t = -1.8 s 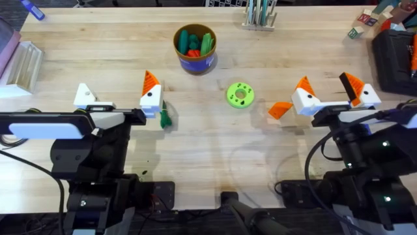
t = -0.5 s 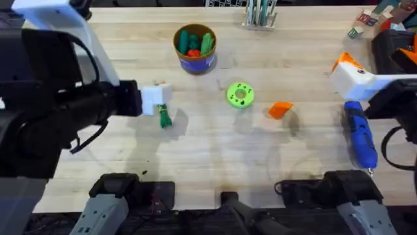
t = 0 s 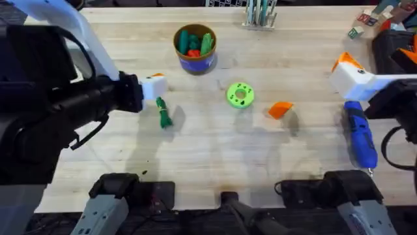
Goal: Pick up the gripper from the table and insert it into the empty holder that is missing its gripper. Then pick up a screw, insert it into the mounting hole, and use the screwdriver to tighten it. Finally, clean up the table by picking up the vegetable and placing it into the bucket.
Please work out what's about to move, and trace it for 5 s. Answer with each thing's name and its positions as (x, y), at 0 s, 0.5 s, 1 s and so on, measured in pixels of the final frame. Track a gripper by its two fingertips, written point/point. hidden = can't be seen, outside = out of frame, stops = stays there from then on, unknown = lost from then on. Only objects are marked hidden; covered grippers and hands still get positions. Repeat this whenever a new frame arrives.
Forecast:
orange gripper finger: (280, 110) (280, 110) (280, 110) (280, 110) (280, 110) (280, 110) (280, 110) (280, 110) (282, 106) (284, 102) (276, 74)
left gripper: (120, 77)/(162, 75) (115, 47)/(183, 52) (134, 48)/(202, 74) (154, 70)/(213, 100) (163, 86)/(216, 112) stops
right gripper: (345, 53)/(398, 49) (345, 53)/(398, 49) (345, 53)/(398, 49) (345, 53)/(398, 49) (345, 53)/(398, 49) (345, 53)/(398, 49) (336, 60)/(384, 59) (281, 114)/(289, 101) (283, 110)/(288, 100) (284, 106)/(287, 99) (281, 79)/(282, 73)

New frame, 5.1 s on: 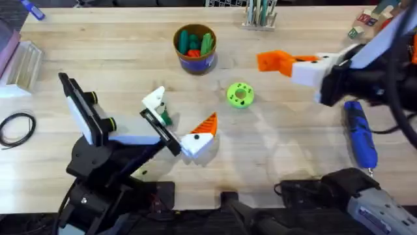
orange gripper finger: (272, 61) (226, 87) (205, 107) (200, 104) (186, 103) (186, 104) stops
left gripper: (164, 87)/(216, 112) (166, 87)/(217, 115) (179, 95)/(225, 133) (180, 95)/(226, 134) (175, 93)/(222, 127) (185, 96)/(223, 129) (195, 98)/(224, 131) (205, 101)/(225, 133) stops
right gripper: (279, 66)/(280, 60) (229, 91)/(228, 86) (211, 108)/(209, 103) (208, 105)/(206, 99) (192, 104)/(190, 97) (191, 105)/(183, 96) (191, 106)/(177, 94) (190, 107)/(170, 92) (206, 107)/(194, 93) (222, 107)/(219, 94) (234, 105)/(236, 96)

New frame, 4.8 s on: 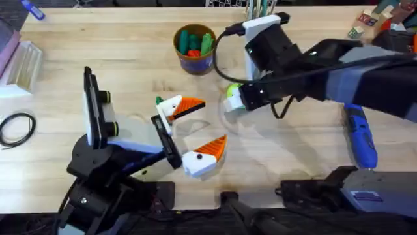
right gripper: (232, 106)/(233, 94) (238, 104)/(240, 98) (240, 100)/(242, 97) (240, 95)/(242, 92) (218, 98)/(221, 95) (197, 101)/(200, 99) (176, 104)/(179, 102) (174, 106)/(176, 103) stops

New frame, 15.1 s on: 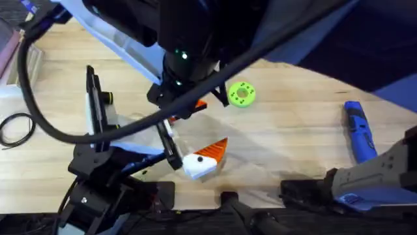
right gripper: (173, 107)/(175, 104) (172, 106)/(175, 103) (173, 106)/(175, 104) (173, 106)/(175, 103) (172, 106)/(175, 103) (172, 106)/(175, 103) (170, 109)/(176, 101) (168, 113)/(179, 99) (172, 114)/(188, 95) (205, 107)/(228, 87) (238, 100)/(267, 78)

